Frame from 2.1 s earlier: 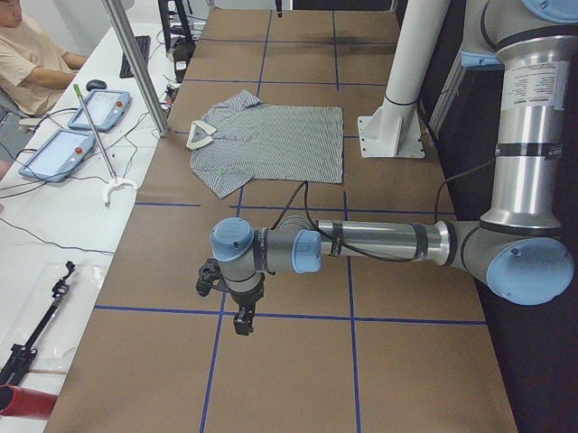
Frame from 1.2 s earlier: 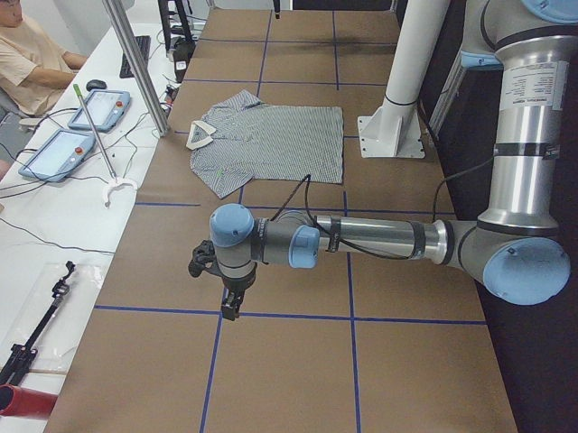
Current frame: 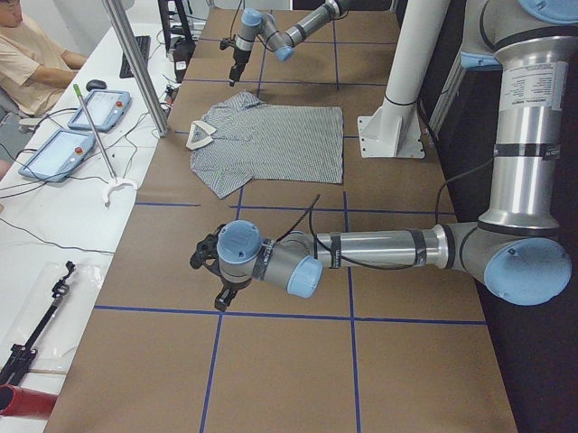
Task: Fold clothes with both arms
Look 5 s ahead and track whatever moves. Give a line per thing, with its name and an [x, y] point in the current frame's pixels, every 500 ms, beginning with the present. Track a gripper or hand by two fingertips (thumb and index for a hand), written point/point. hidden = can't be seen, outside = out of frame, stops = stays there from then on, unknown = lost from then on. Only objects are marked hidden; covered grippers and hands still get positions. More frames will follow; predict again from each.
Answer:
robot's left gripper: [226, 303]/[244, 276] [226, 302]/[244, 274] [226, 301]/[244, 274] [226, 300]/[244, 273] [226, 300]/[244, 273] [226, 301]/[244, 274] [226, 301]/[244, 274] [226, 301]/[244, 273] [225, 299]/[243, 272] [221, 287]/[238, 260] [215, 227]/[227, 203]
robot's right gripper: [232, 87]/[238, 82] [234, 94]/[238, 90] [237, 93]/[241, 89] [239, 92]/[243, 89] [241, 92]/[243, 90] [242, 94]/[245, 91] [245, 92]/[245, 92] [246, 93]/[246, 93] [234, 106]/[234, 106] [222, 113]/[224, 112] [225, 109]/[233, 104]

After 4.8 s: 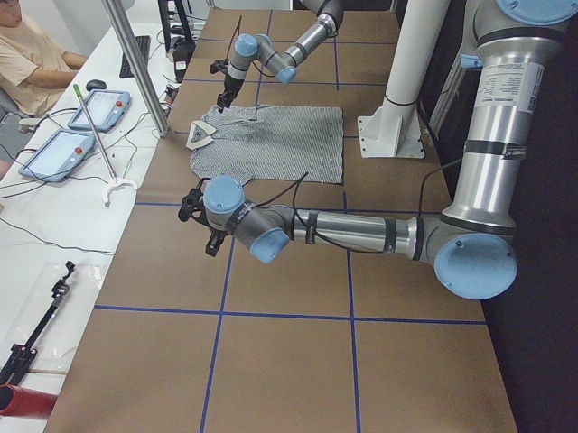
human hand on the left: [76, 74]/[80, 77] [77, 72]/[82, 75] [78, 71]/[84, 73] [76, 64]/[82, 67] [73, 57]/[80, 60] [68, 50]/[76, 55] [58, 44]/[68, 52] [50, 40]/[61, 49] stops
human hand on the right: [86, 59]/[91, 62] [86, 59]/[91, 62] [86, 59]/[91, 62] [77, 54]/[80, 58] [66, 48]/[66, 53] [57, 42]/[54, 48] [53, 40]/[48, 44] [50, 37]/[43, 40] stops
robot's left gripper: [215, 248]/[228, 222] [215, 202]/[223, 180] [215, 196]/[219, 178] [219, 198]/[222, 186] [220, 199]/[224, 188] [220, 200]/[224, 190] [221, 199]/[223, 192] [221, 180]/[221, 180] [228, 161]/[228, 161] [224, 158]/[224, 157] [231, 156]/[233, 145]
robot's right gripper: [221, 113]/[228, 108] [239, 94]/[247, 89] [249, 80]/[257, 77] [254, 75]/[261, 73] [256, 73]/[263, 70] stops

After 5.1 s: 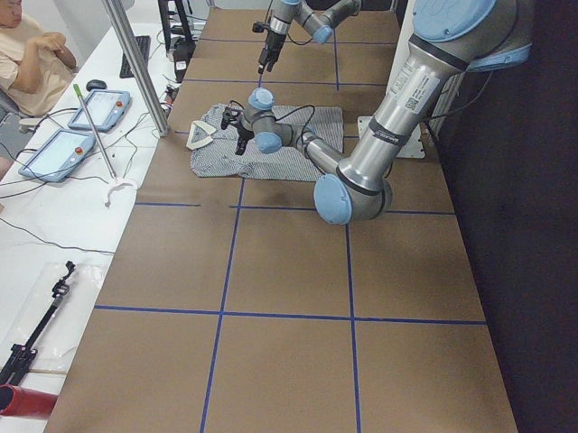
human hand on the left: [50, 38]/[61, 46] [51, 39]/[62, 47] [52, 41]/[63, 48] [47, 37]/[58, 44] [36, 30]/[47, 35] [25, 22]/[36, 26] [20, 18]/[30, 22] [20, 19]/[30, 22] [30, 25]/[41, 29] [49, 36]/[58, 40] [67, 46]/[75, 51]
human hand on the right: [49, 36]/[42, 39] [50, 36]/[44, 39] [50, 36]/[45, 40] [50, 36]/[45, 40] [49, 35]/[44, 40] [48, 34]/[44, 40] [55, 40]/[51, 47] [70, 54]/[68, 62] [78, 60]/[79, 68] [80, 60]/[85, 67] [82, 60]/[91, 67]
robot's left gripper: [237, 155]/[240, 142] [267, 158]/[270, 142] [271, 163]/[274, 146] [271, 163]/[274, 145] [271, 163]/[274, 144] [271, 163]/[273, 145] [271, 163]/[273, 144] [271, 161]/[273, 143] [275, 160]/[276, 142] [310, 172]/[306, 157] [325, 182]/[322, 169]
robot's right gripper: [261, 76]/[269, 74] [298, 99]/[306, 95] [331, 108]/[340, 102] [336, 113]/[344, 106] [336, 113]/[343, 108] [336, 113]/[342, 108] [336, 113]/[342, 108] [339, 111]/[339, 111] stops

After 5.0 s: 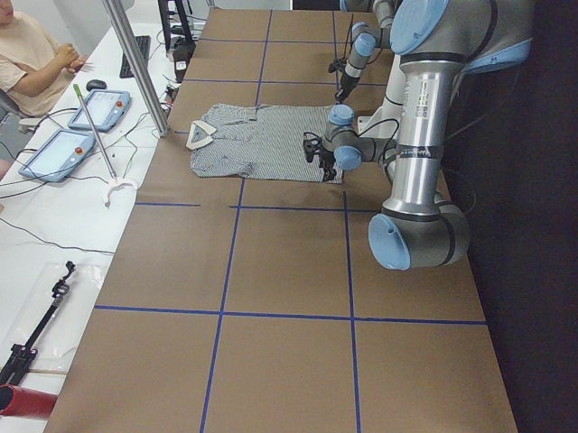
striped polo shirt: [266, 143] [266, 143] [266, 143] [267, 142] [270, 141] [276, 139] [267, 140] [258, 140] [252, 140] [246, 141] [245, 141]
human hand on the left: [67, 46]/[75, 51] [68, 47]/[76, 53] [68, 49]/[76, 56] [69, 49]/[77, 57] [72, 48]/[81, 56] [79, 50]/[88, 54] [82, 52]/[92, 54] stops
robot's left gripper: [325, 181]/[321, 168] [333, 186]/[330, 175] [338, 186]/[335, 177] [337, 181]/[337, 181] [347, 171]/[347, 171] [358, 156]/[358, 156] [311, 151]/[311, 151] [256, 160]/[256, 160] [229, 171]/[229, 171] [219, 173]/[219, 172] [217, 175]/[217, 174]
robot's right gripper: [338, 108]/[338, 108] [338, 108]/[338, 108] [338, 108]/[338, 108] [338, 108]/[338, 108] [340, 104]/[340, 104] [343, 95]/[343, 95] [310, 89]/[310, 89] [263, 96]/[263, 95] [239, 98]/[239, 98] [232, 102]/[232, 102] [230, 101]/[230, 101]

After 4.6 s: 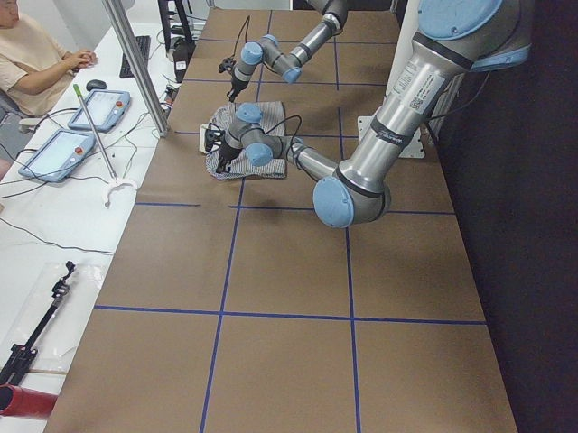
human hand on the left: [83, 53]/[92, 57] [83, 53]/[92, 57] [83, 53]/[92, 57] [83, 53]/[92, 57] [80, 52]/[89, 57] [77, 52]/[86, 58] [77, 51]/[86, 58] [71, 47]/[80, 52] [54, 34]/[62, 37] [43, 26]/[51, 28] [63, 40]/[72, 45]
robot's left gripper: [219, 173]/[219, 173] [217, 174]/[217, 174] [215, 172]/[215, 172] [215, 173]/[215, 173] [218, 163]/[218, 163] [227, 156]/[227, 156] [225, 165]/[225, 165] [219, 171]/[219, 170] [217, 172]/[218, 172] [217, 172]/[217, 169] [217, 170]/[219, 161]
robot's right gripper: [232, 102]/[232, 102] [230, 101]/[230, 101] [225, 99]/[226, 99] [222, 102]/[222, 102] [225, 98]/[225, 98] [236, 90]/[236, 90] [232, 94]/[232, 94] [227, 99]/[227, 98] [226, 100]/[226, 100] [222, 102]/[225, 99] [227, 97]/[232, 93]

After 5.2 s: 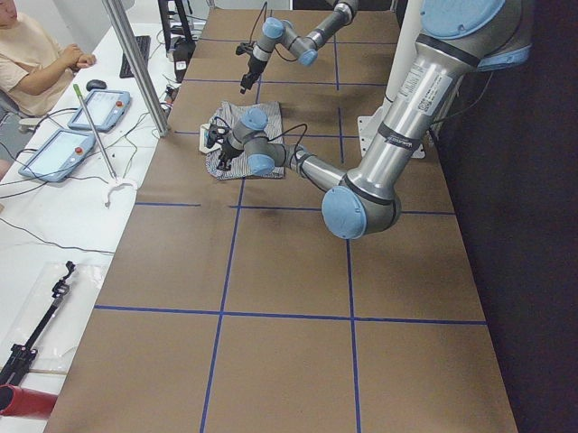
striped polo shirt: [245, 141] [245, 141] [245, 141] [245, 140] [249, 138] [276, 131] [303, 125] [320, 121] stops
robot's left gripper: [219, 170]/[221, 161] [220, 172]/[221, 162] [218, 172]/[219, 161] [218, 172]/[219, 162] [218, 173]/[219, 162] [218, 171]/[219, 160] [232, 152]/[232, 141] [282, 153]/[280, 141] [316, 159]/[313, 148] [318, 164]/[314, 153] [315, 165]/[312, 155]
robot's right gripper: [243, 95]/[248, 91] [271, 97]/[277, 94] [273, 105]/[279, 102] [273, 107]/[277, 105] [286, 100]/[286, 100] [333, 88]/[333, 88] [359, 87]/[361, 85] [315, 74]/[322, 73] [288, 72]/[298, 71] stops

